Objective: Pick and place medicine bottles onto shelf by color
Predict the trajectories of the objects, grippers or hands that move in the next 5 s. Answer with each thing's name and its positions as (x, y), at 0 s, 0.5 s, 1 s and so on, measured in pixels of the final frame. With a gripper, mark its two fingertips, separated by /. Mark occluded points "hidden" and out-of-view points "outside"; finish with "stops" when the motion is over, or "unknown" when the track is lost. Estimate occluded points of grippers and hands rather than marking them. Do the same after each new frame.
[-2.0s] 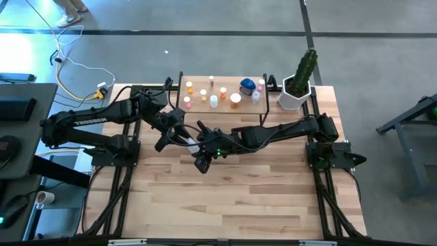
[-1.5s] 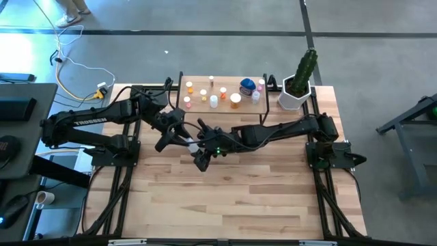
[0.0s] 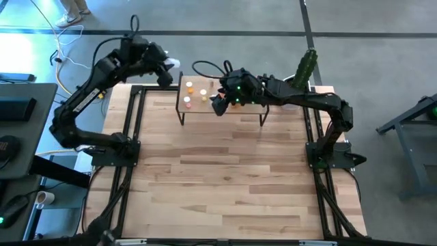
white medicine bottle: (172, 63) (180, 71) hidden hidden hidden hidden hidden (188, 79) stops
robot's left gripper: (169, 59)/(173, 65) (178, 67)/(182, 72) (184, 74)/(187, 78) (185, 76)/(188, 80) (185, 77)/(189, 81) (184, 76)/(189, 81) (183, 67)/(189, 73) (184, 66)/(189, 73) (185, 107)/(187, 115) (174, 131)/(174, 140) (173, 136)/(173, 144)
robot's right gripper: (209, 99)/(217, 92) (221, 93)/(228, 86) (226, 88)/(233, 81) (229, 90)/(235, 82) (228, 90)/(235, 82) (228, 90)/(235, 82) (228, 90)/(235, 82) (227, 91)/(234, 83) (211, 95)/(218, 87) (212, 94)/(218, 86) (236, 87)/(243, 78)

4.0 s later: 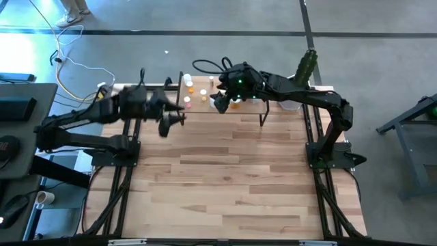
robot's left gripper: (185, 107)/(187, 115) (174, 131)/(174, 140) (173, 136)/(173, 144) (176, 141)/(175, 149) stops
robot's right gripper: (211, 95)/(218, 87) (212, 94)/(218, 86) (236, 87)/(243, 78) (264, 97)/(269, 88) (283, 121)/(286, 113) (280, 134)/(280, 126) (274, 140)/(275, 133) stops

